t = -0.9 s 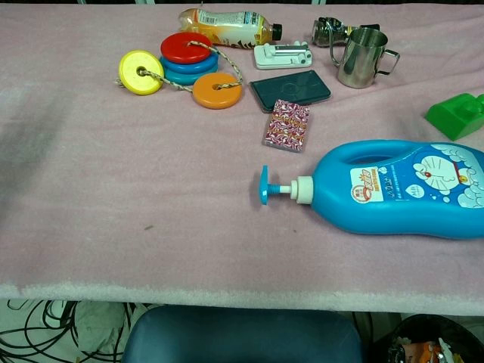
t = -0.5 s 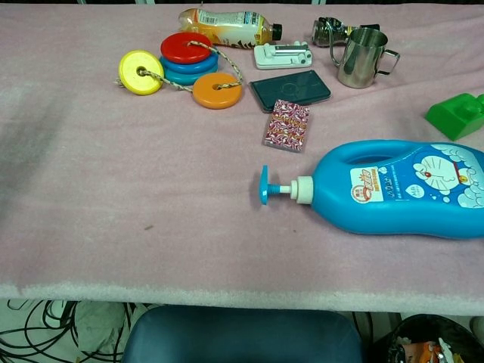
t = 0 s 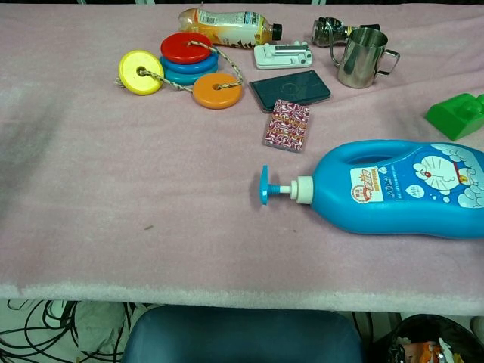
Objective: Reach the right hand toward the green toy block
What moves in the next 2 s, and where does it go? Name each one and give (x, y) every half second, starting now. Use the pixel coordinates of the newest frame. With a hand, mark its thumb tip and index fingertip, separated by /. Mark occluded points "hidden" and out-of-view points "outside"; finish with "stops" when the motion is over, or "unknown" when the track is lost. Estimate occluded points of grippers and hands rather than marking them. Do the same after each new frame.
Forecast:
right robot hand: outside (470, 101)/(482, 15) (442, 107)/(431, 25) (443, 120)/(435, 46) (440, 130)/(434, 62)

